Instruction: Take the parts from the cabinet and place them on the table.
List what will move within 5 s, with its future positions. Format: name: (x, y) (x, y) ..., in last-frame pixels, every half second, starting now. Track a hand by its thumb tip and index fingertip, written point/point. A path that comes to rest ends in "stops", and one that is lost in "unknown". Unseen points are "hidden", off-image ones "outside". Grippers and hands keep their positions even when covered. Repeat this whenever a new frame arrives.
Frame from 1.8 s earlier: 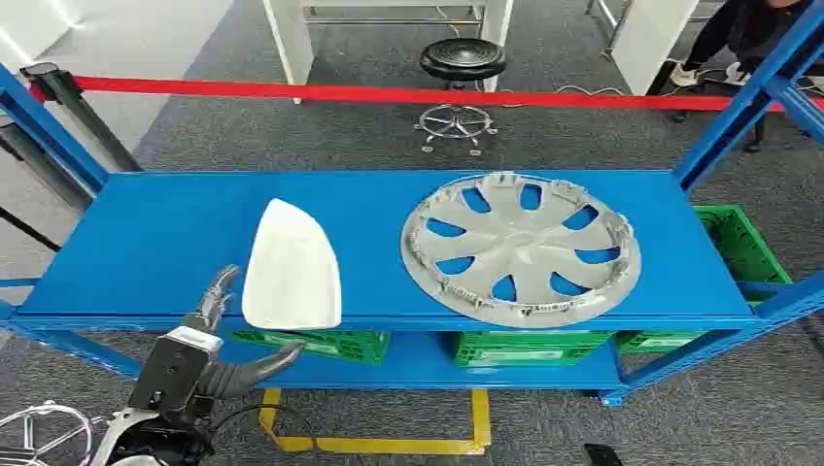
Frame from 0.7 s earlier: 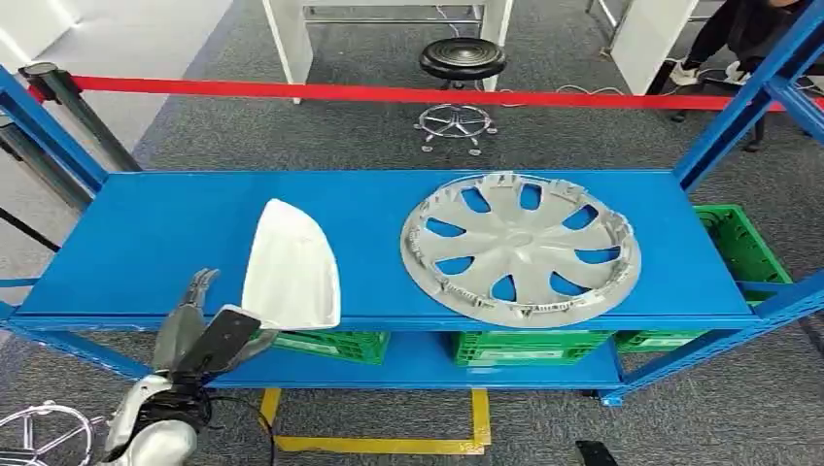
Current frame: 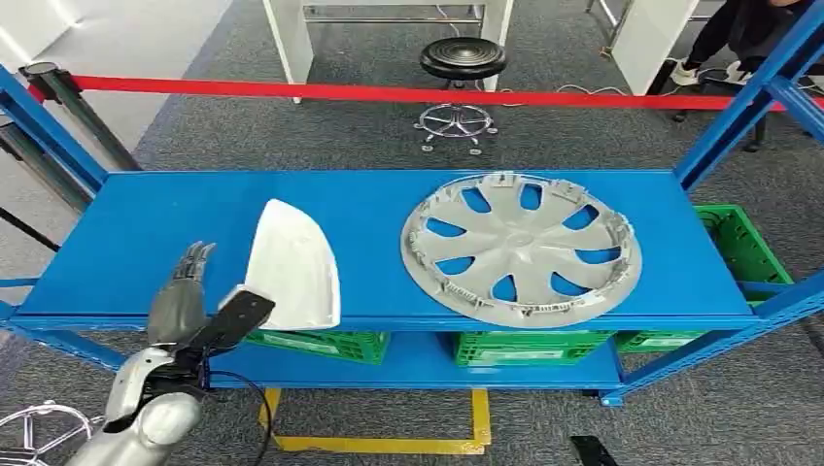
white curved plastic panel: (292, 270) (292, 270) (292, 270) (292, 270) (292, 270) (292, 270) (291, 268) (289, 266) (287, 263) (276, 261) (247, 264)
left robot hand: (266, 306)/(215, 243) (299, 282)/(240, 210) (344, 285)/(285, 208) (362, 291)/(305, 212) (359, 315)/(309, 241) (352, 338)/(309, 268) (342, 333)/(301, 265) (332, 329)/(293, 262) (325, 325)/(291, 262) (322, 317)/(306, 277) (302, 297)/(300, 281)

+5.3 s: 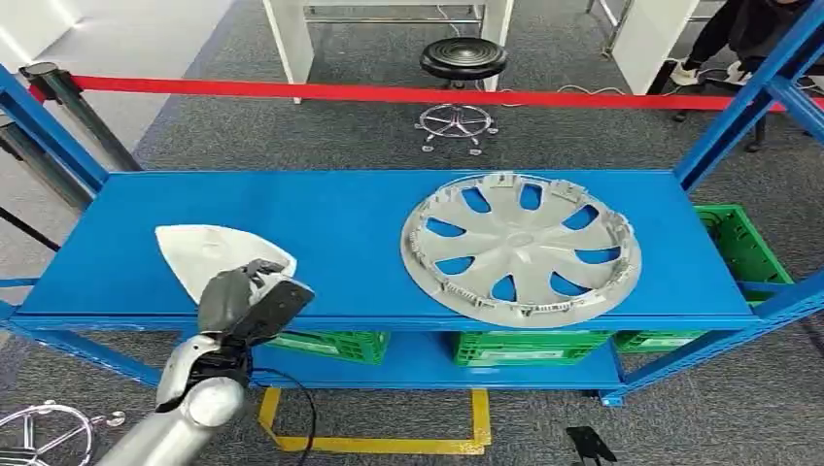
white curved plastic panel: (224, 266) (96, 201) (57, 195) (41, 204) (24, 218) (5, 237) (3, 240) (3, 244) (4, 247) (5, 252) hidden
left robot hand: (283, 286)/(283, 268) (180, 234)/(180, 224) (144, 227)/(142, 217) (124, 230)/(119, 220) (102, 236)/(96, 226) (79, 248)/(71, 238) (72, 248)/(64, 238) (64, 248)/(55, 238) (58, 251)/(49, 241) (31, 253)/(22, 242) (5, 258)/(4, 246)

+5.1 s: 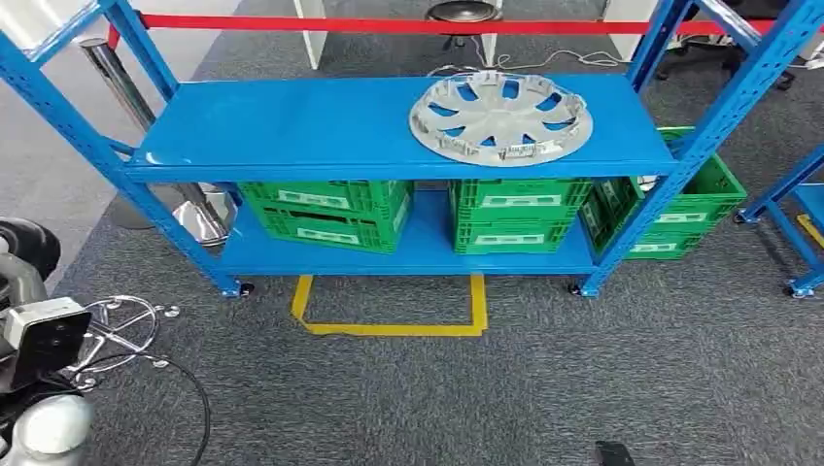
white curved plastic panel: hidden (1, 254) hidden (3, 237) (4, 236) (5, 236) (5, 232) (6, 227) (6, 224) (5, 233) (5, 244)
left robot hand: (0, 259)/(0, 247) (1, 259)/(0, 247) (0, 255)/(0, 244) (5, 241)/(0, 231) (13, 236)/(4, 226) (20, 234)/(8, 224) (30, 230)/(17, 219) (42, 224)/(29, 214) (52, 222)/(39, 212) (53, 233)/(40, 223) (43, 244)/(30, 233)

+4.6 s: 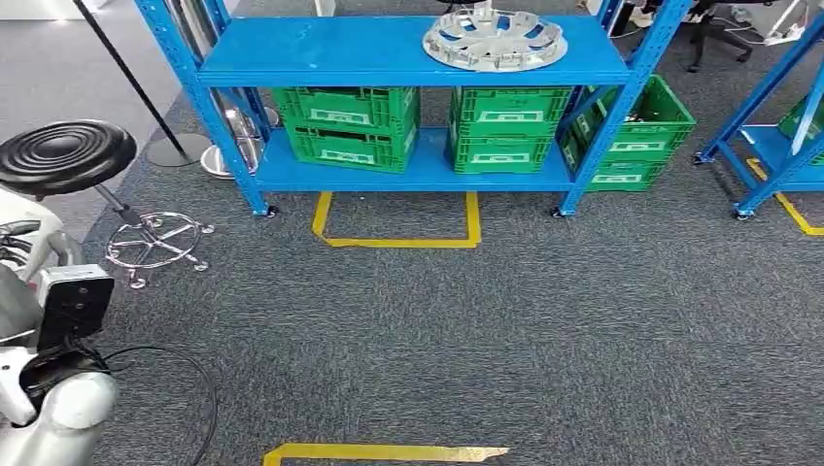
white curved plastic panel: (5, 234) (5, 246) (4, 253) (4, 253) (4, 249) (4, 246) (4, 244) (4, 239) (4, 244) hidden hidden
left robot hand: (53, 236)/(40, 225) (41, 247)/(27, 234) (28, 254)/(14, 241) (21, 253)/(7, 241) (19, 249)/(5, 237) (20, 245)/(6, 234) (21, 242)/(7, 230) (25, 239)/(12, 228) (26, 246)/(13, 234) (5, 270)/(3, 258) (0, 271)/(0, 259)

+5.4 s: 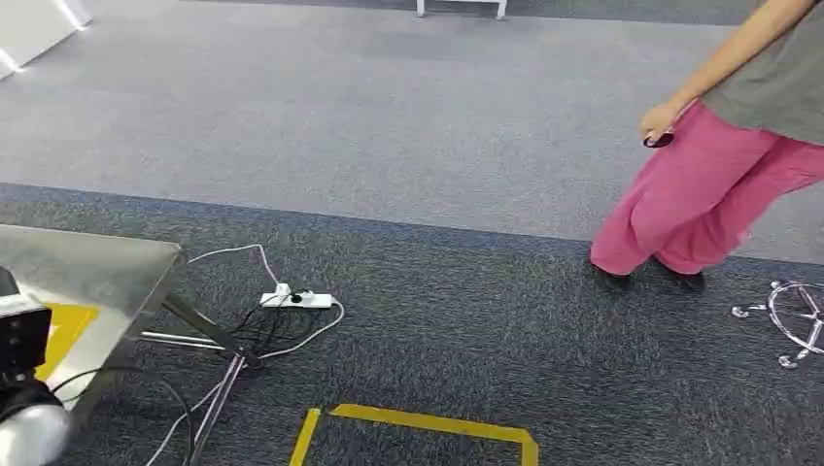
white curved plastic panel: hidden hidden (4, 231) (5, 227) (5, 223) (5, 216) (5, 216) (5, 210) (5, 200) (8, 195) (11, 191)
black zippered case: hidden hidden hidden hidden hidden hidden hidden hidden (71, 85) (154, 71) (258, 53)
left robot hand: (0, 266)/(0, 255) (16, 248)/(9, 236) (32, 231)/(19, 219) (43, 220)/(32, 209) (50, 216)/(39, 205) (62, 213)/(50, 200) (61, 213)/(49, 202) (62, 207)/(51, 195) (63, 196)/(51, 184) (72, 193)/(62, 181) (84, 192)/(75, 180)

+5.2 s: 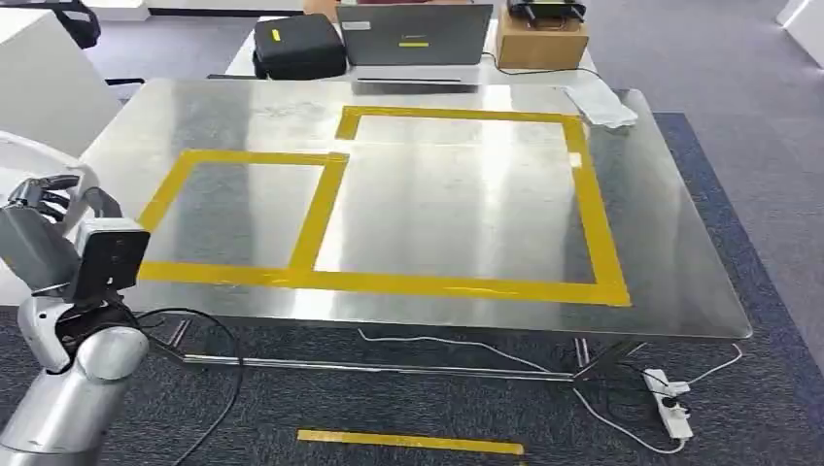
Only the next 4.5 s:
white curved plastic panel: (13, 189) (24, 177) (53, 171) (93, 177) (129, 188) (193, 175) (223, 166) (248, 167) (271, 214) (254, 228)
left robot hand: (89, 192)/(80, 180) (107, 189)/(98, 175) (145, 190)/(140, 176) (196, 200)/(195, 188) (224, 214)/(224, 202) (277, 216)/(279, 206) (303, 214)/(306, 203) (323, 215)/(328, 203) (334, 252)/(339, 240) (318, 261)/(323, 248)

